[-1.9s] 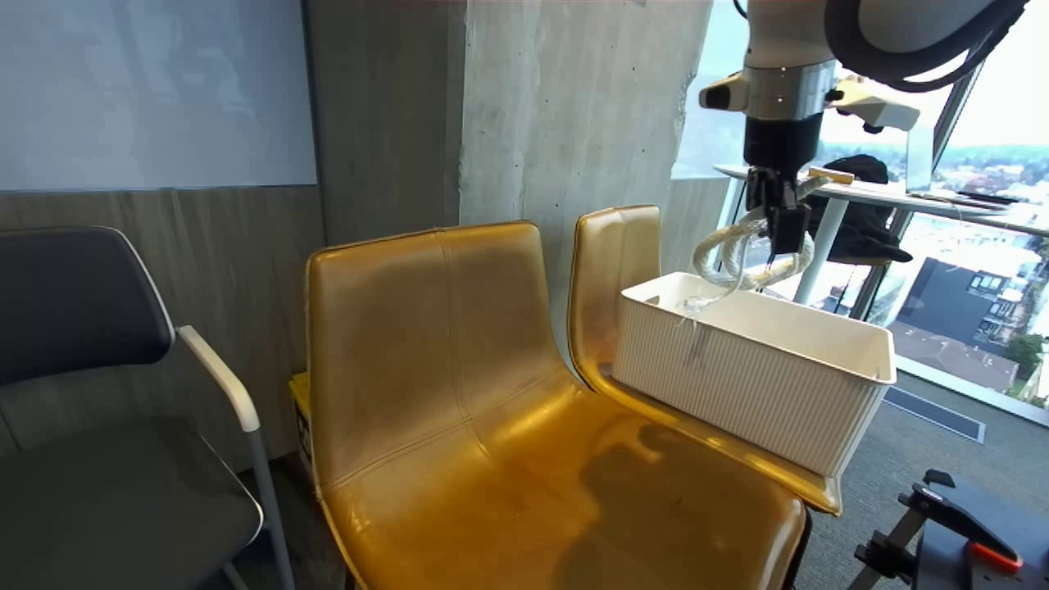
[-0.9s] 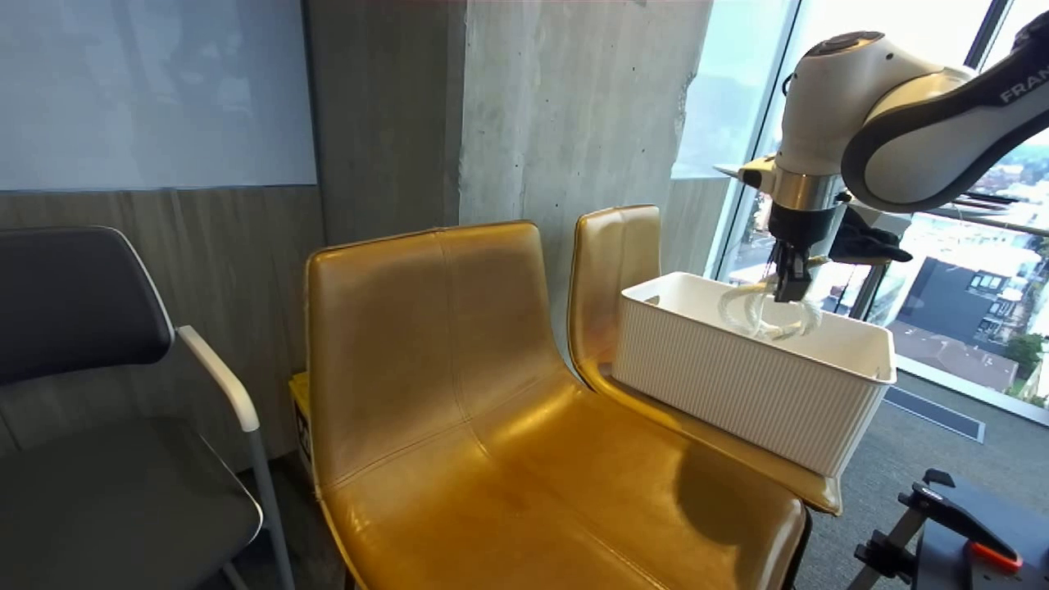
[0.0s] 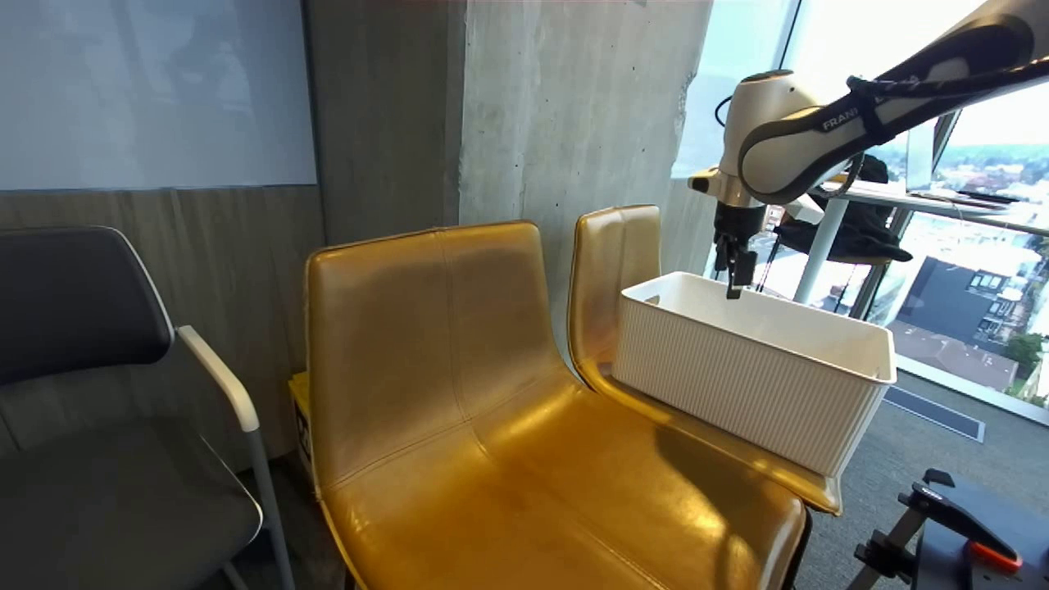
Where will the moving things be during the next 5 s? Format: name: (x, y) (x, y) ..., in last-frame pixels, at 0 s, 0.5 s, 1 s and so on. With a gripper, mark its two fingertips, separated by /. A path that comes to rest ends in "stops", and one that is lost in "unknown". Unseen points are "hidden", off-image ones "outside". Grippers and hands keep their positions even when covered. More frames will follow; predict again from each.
gripper: (721, 271)/(733, 297) (728, 264)/(742, 278) (714, 280)/(728, 294) (746, 287)/(763, 305) (807, 252)/(836, 265) (845, 255)/(877, 267) (833, 254)/(851, 278) (796, 268)/(792, 295) (793, 316)/(780, 340) (785, 350)/(770, 372) (762, 363)/(746, 385)

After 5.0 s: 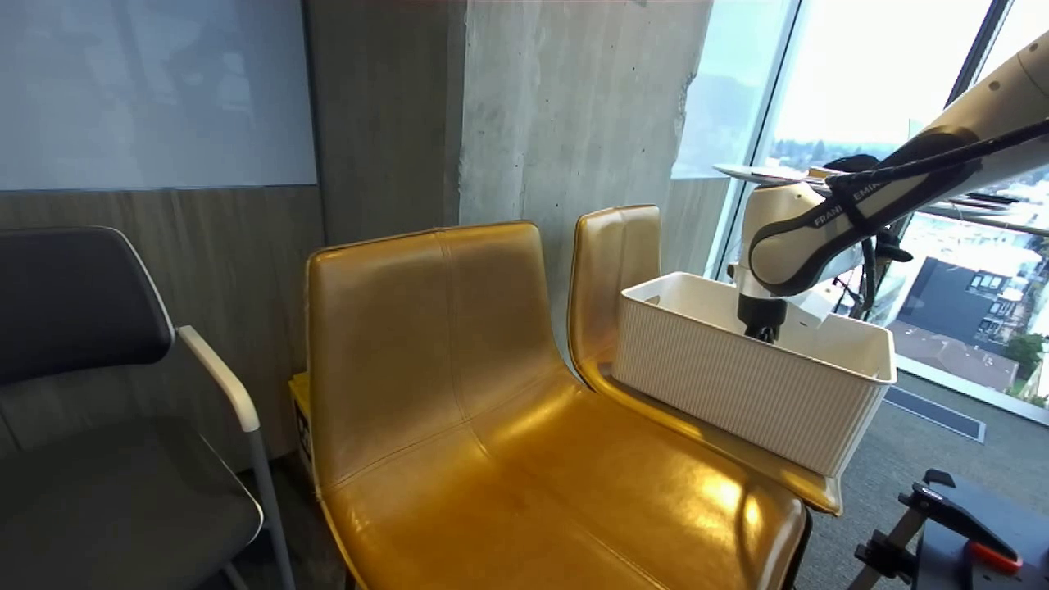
coiled thick white rope: hidden hidden hidden hidden (695, 266) (659, 170) (587, 95) (418, 132) (151, 274) (426, 238) (572, 307)
thin white cord: hidden hidden hidden hidden (692, 297) (658, 240) (601, 202) (521, 267) (336, 439) (463, 411) (529, 433)
gripper: (762, 363)/(746, 385) (741, 378)/(726, 396) (735, 377)/(731, 383) (725, 354)/(725, 354) (703, 258)/(703, 258) (670, 159)/(670, 159) (597, 82)/(597, 82) (469, 71)/(469, 71) (170, 225)/(170, 225) (472, 197)/(472, 197) (591, 284)/(591, 284)

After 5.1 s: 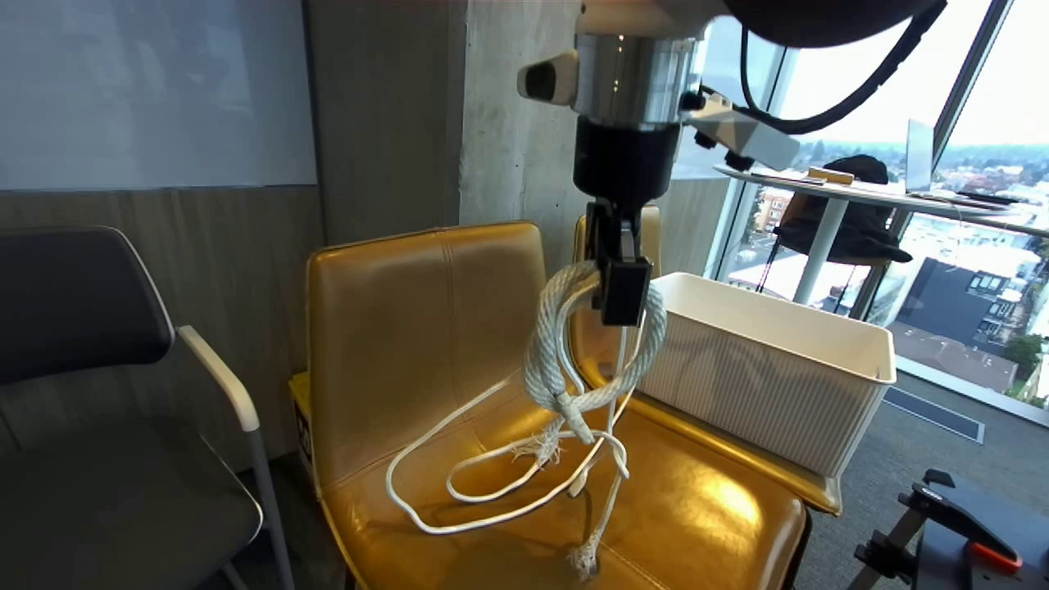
coiled thick white rope: (593, 339) (593, 381) (594, 404) (580, 416) stops
thin white cord: (539, 446) (535, 466) (541, 471) stops
gripper: (601, 312)/(601, 312) (605, 354)/(605, 354) (619, 311)/(626, 333) (586, 297)/(607, 345) (598, 252)/(633, 286) (612, 251)/(654, 271) (610, 271)/(653, 288) (595, 311)/(638, 328) (601, 312)/(643, 328) (615, 311)/(648, 324) (625, 315)/(634, 318)

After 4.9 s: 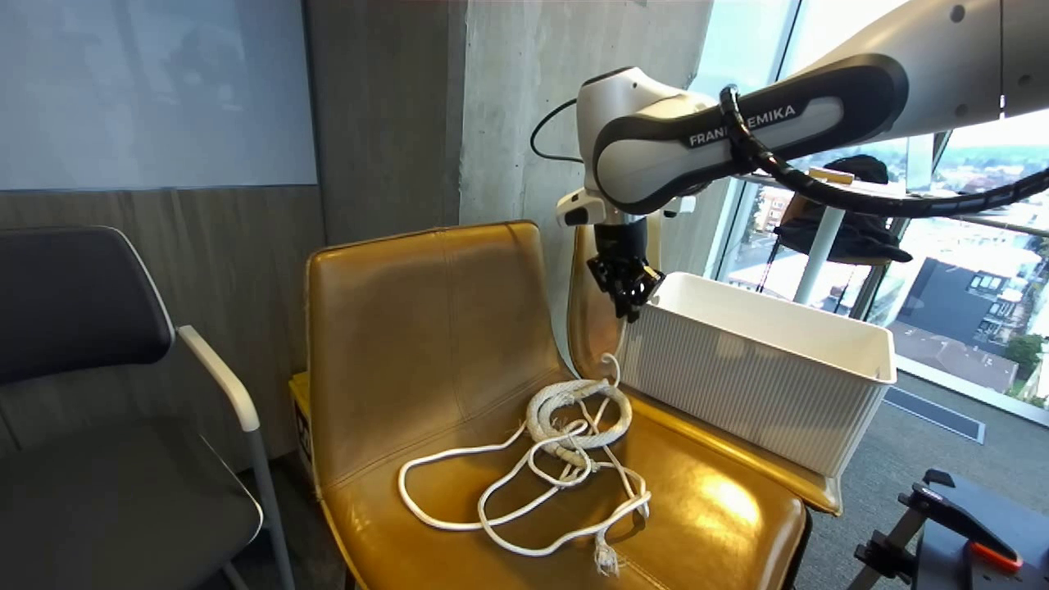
coiled thick white rope: (579, 416) (576, 416) (574, 415) (563, 421) (551, 429) stops
thin white cord: (544, 474) (548, 464) (552, 454) (550, 468) (547, 485) (548, 491) (549, 494) stops
gripper: (624, 315)/(635, 320) (626, 310)/(628, 311) (590, 274)/(592, 274) (526, 245)/(528, 247) (500, 372)/(501, 374) (543, 393)/(544, 396) (588, 410)/(604, 438) (591, 330)/(620, 380) (646, 233)/(684, 260) (659, 222)/(702, 241) (671, 225)/(713, 243)

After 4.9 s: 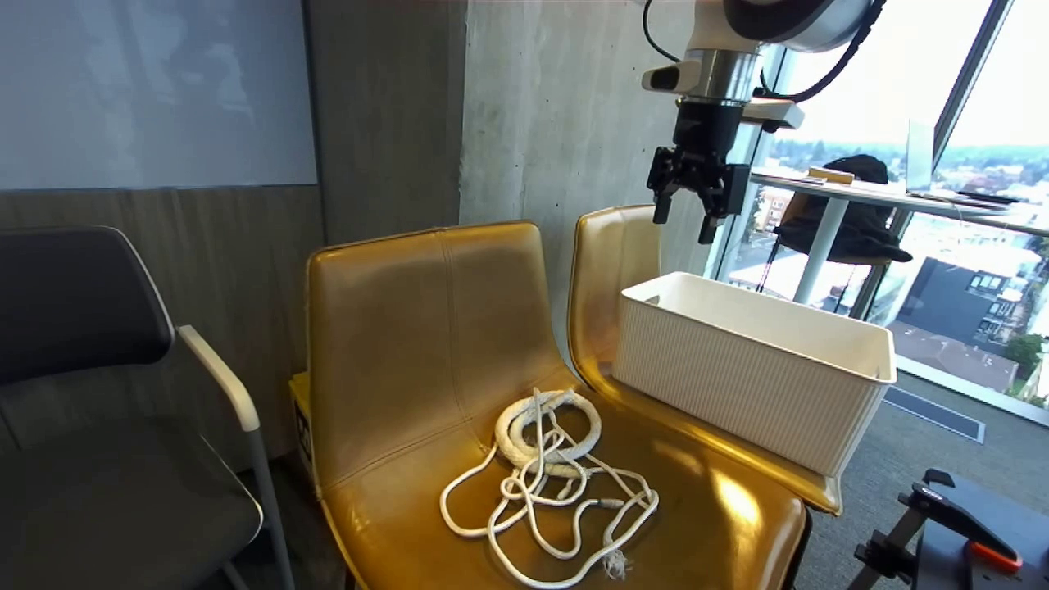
short thick white rope: hidden hidden hidden hidden hidden hidden hidden hidden hidden (735, 299) (679, 273)
gripper: (661, 225)/(704, 243) (706, 237)/(746, 254) (731, 299)/(764, 327) (768, 332)/(793, 364) (752, 348)/(767, 378) (745, 373)/(757, 402) (744, 385)/(751, 407) (745, 389)/(747, 394) (737, 347)/(737, 347) (739, 276)/(739, 276) (691, 249)/(691, 249)

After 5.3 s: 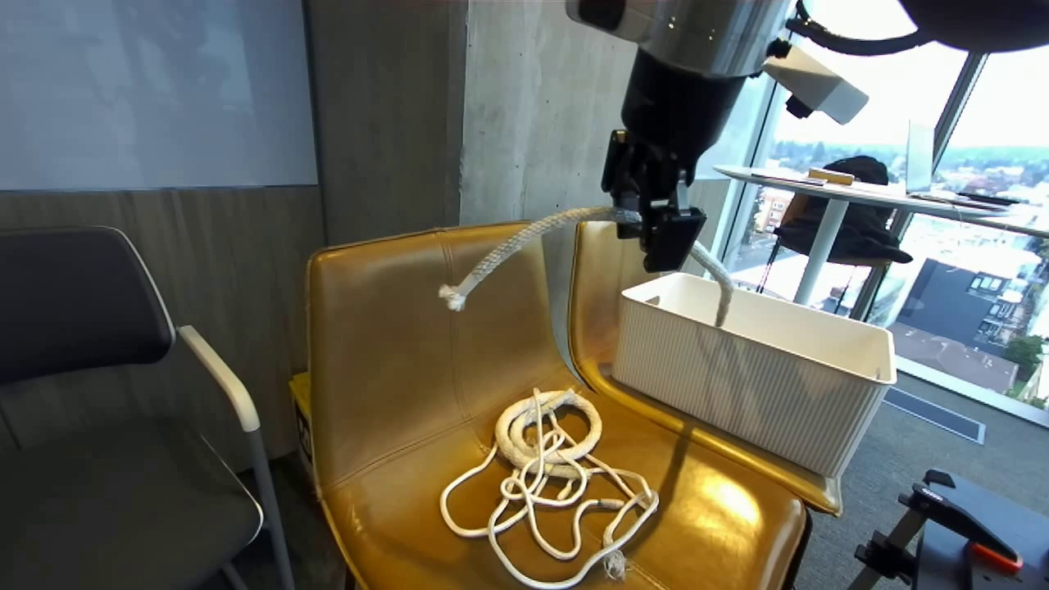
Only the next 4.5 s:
short thick white rope: (615, 269) (486, 351) (504, 475) (598, 504) (604, 505) (591, 460) (574, 472) (566, 495) stops
gripper: (625, 248)/(625, 248) (472, 291)/(472, 291) (518, 402)/(518, 402) (629, 453)/(629, 453) (632, 451)/(632, 451) (615, 367)/(615, 367) (596, 371)/(598, 400) (599, 408)/(605, 481) (608, 409)/(615, 485) (608, 409)/(616, 485)

